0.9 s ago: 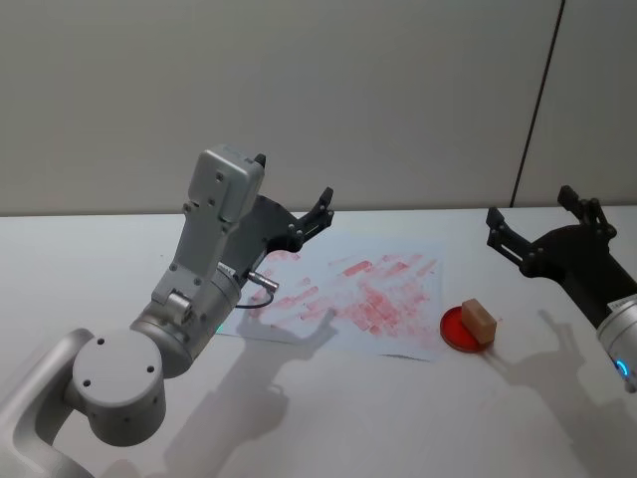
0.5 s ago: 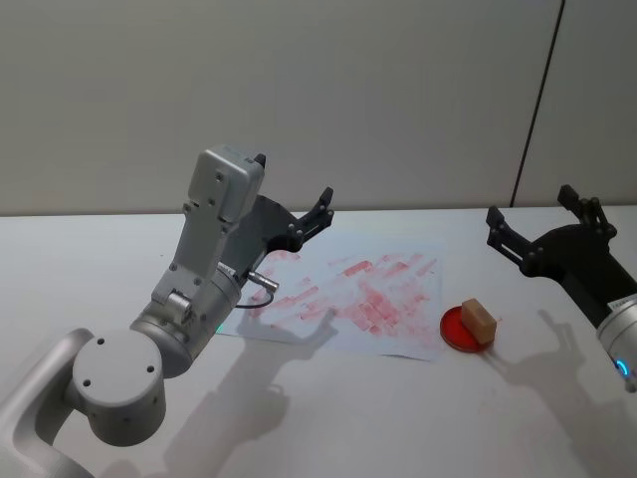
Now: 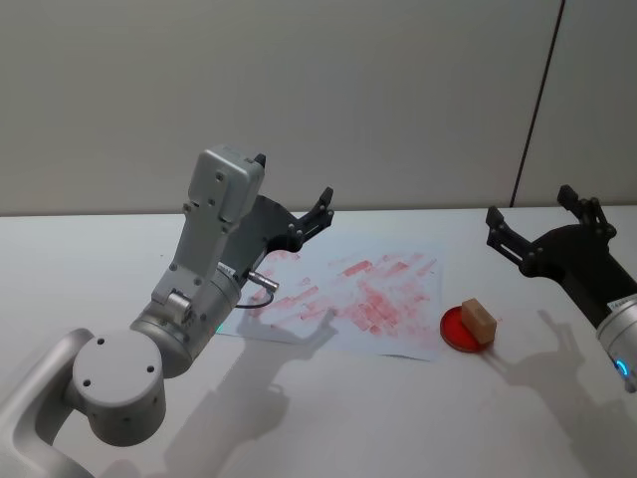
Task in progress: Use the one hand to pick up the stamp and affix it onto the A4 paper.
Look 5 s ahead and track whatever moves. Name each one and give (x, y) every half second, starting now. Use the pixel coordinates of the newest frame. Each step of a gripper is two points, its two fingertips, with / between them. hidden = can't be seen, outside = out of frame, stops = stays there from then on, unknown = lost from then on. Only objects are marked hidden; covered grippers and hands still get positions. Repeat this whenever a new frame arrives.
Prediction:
wooden stamp: (479, 322) (479, 322) (479, 322) (479, 322) (479, 322) (479, 322) (478, 321) (473, 306) (444, 260) (389, 269) (377, 311)
robot's right gripper: (494, 214)/(561, 193) (502, 227)/(568, 209) (502, 269)/(564, 252) (483, 303)/(541, 285) (461, 318)/(516, 297) (453, 321)/(502, 300) (461, 317)/(486, 306) (466, 305)/(479, 300) (433, 253)/(445, 247) (380, 265)/(392, 259) (369, 306)/(380, 299)

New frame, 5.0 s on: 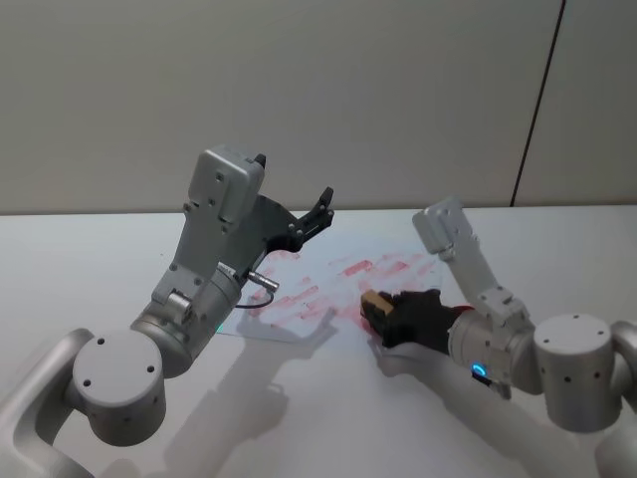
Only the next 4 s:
wooden stamp: (377, 311) (378, 314) (377, 287) (413, 262) (460, 276) (477, 302) (470, 311) stops
robot's right gripper: (369, 306)/(380, 299) (369, 315)/(380, 309) (367, 286)/(378, 280) (400, 243)/(412, 238) (459, 272)/(471, 267) (472, 300)/(483, 294) (463, 308)/(474, 302) (450, 308)/(473, 296) (437, 314)/(482, 290)

